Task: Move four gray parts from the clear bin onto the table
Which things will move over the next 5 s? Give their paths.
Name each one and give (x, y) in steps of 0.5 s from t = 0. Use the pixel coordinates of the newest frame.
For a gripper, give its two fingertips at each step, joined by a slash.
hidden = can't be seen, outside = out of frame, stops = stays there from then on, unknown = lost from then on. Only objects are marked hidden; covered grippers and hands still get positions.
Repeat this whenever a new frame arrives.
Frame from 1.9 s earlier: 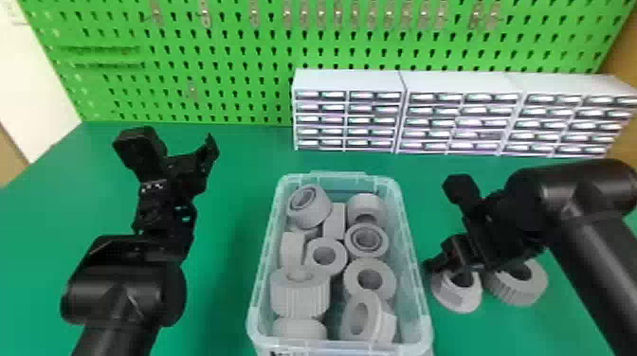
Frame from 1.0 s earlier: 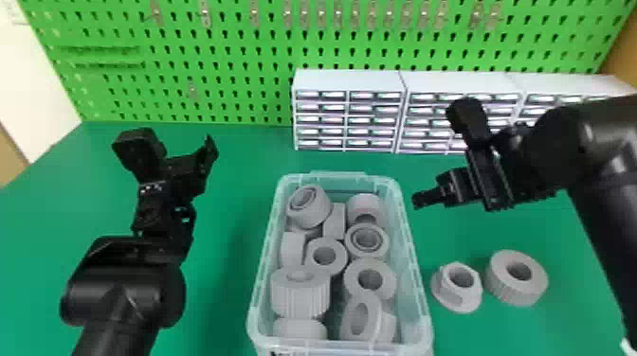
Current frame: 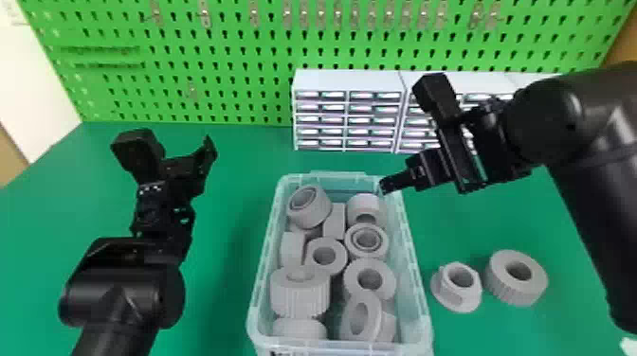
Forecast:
robot's right gripper: (383, 187)/(411, 179) (367, 193)/(395, 183) (351, 210)/(378, 199) (327, 239)/(352, 225) (316, 267)/(340, 252) (315, 272)/(340, 256) (301, 280)/(319, 262) (305, 272)/(323, 254) (309, 255)/(327, 238) (313, 231)/(333, 214) (306, 236)/(328, 219)

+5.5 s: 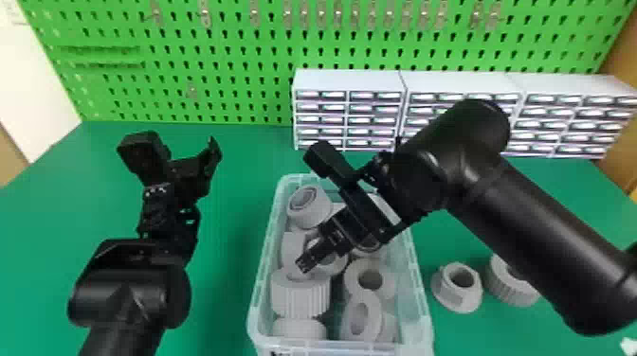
gray ribbed gear: (300, 290) (300, 290) (300, 290) (300, 291) (301, 292) (305, 293) (308, 290) (311, 274) (323, 247) (346, 219) (369, 192)
robot's right gripper: (298, 266)/(319, 248) (291, 282)/(312, 264) (289, 288)/(309, 269) (284, 294)/(304, 275) (282, 293)/(302, 274) (282, 304)/(301, 285) (288, 298)/(296, 290) (289, 287)/(297, 279) (295, 251)/(304, 245) (314, 213)/(323, 208) (343, 189)/(353, 186)

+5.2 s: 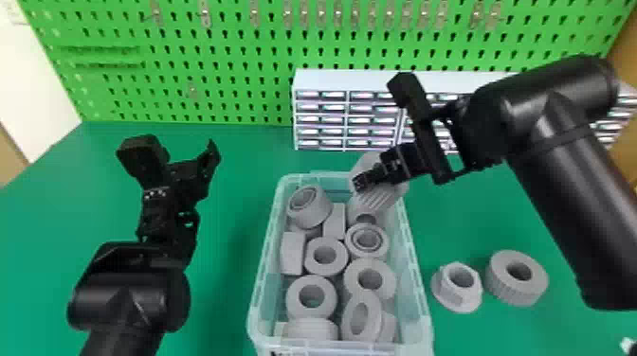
gray ribbed gear: (378, 181) (410, 179) (443, 177) (458, 190) (459, 206) (456, 217) (453, 228) (453, 236) (454, 241) (455, 245) (457, 246)
robot's right gripper: (356, 184)/(365, 181) (391, 177)/(402, 175) (420, 174)/(431, 174) (435, 189)/(446, 189) (437, 206)/(448, 206) (436, 215)/(446, 216) (429, 228)/(440, 229) (430, 234)/(442, 234) (433, 238)/(444, 239) (427, 241)/(455, 242) (423, 224)/(452, 224)

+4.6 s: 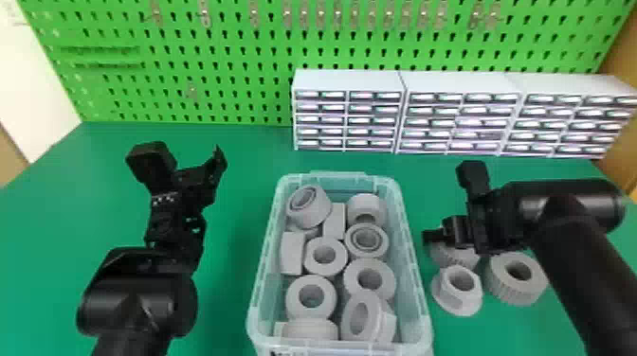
robot's right gripper: (425, 239)/(454, 240) (423, 220)/(452, 218) (418, 188)/(448, 185) (402, 177)/(432, 173) (390, 175)/(419, 169) (375, 181)/(404, 172) (355, 190)/(382, 180) (347, 204)/(374, 192) (344, 212)/(370, 200) (348, 224)/(374, 211) (352, 235)/(377, 223)

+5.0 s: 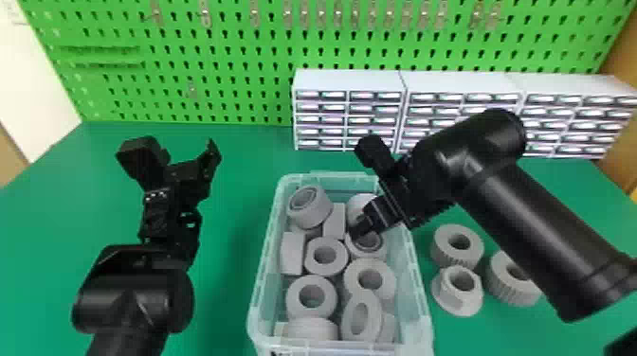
robot's left gripper: (172, 150)/(213, 141) (174, 147)/(214, 139) (175, 144)/(215, 136) (176, 140)/(216, 131) (176, 136)/(217, 128) (179, 132)/(220, 124) (183, 127)/(224, 118) (184, 125)/(225, 116) (186, 124)/(226, 115) (184, 125)/(225, 117) (183, 129)/(223, 120)
robot's right gripper: (352, 235)/(377, 223) (353, 241)/(378, 228) (352, 243)/(377, 231) (348, 241)/(373, 229) (347, 242)/(371, 230) (346, 243)/(371, 231) (345, 244)/(369, 232) (344, 253)/(368, 241) (351, 256)/(367, 247) (353, 250)/(360, 246) (345, 247)/(353, 242)

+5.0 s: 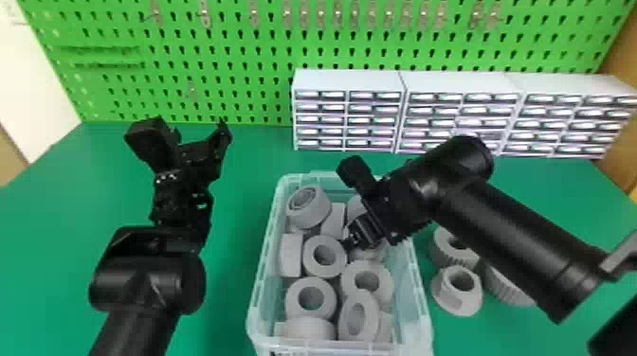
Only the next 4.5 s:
gray bearing: (364, 242) (359, 237) (352, 228) (344, 213) (344, 201) (357, 188) (387, 176) (416, 164) (440, 155) (473, 158)
robot's left gripper: (183, 129)/(223, 120) (182, 130)/(222, 121) (182, 133)/(222, 124) (181, 136)/(222, 127) (180, 140)/(221, 131) (180, 144)/(220, 135) (180, 148)/(220, 139) stops
robot's right gripper: (345, 247)/(353, 242) (336, 242)/(344, 237) (328, 232)/(335, 227) (323, 218)/(331, 213) (323, 205)/(332, 200) (336, 192)/(344, 187) (361, 180)/(370, 176) (395, 170)/(405, 167) (416, 152)/(426, 149) (446, 157)/(457, 154)

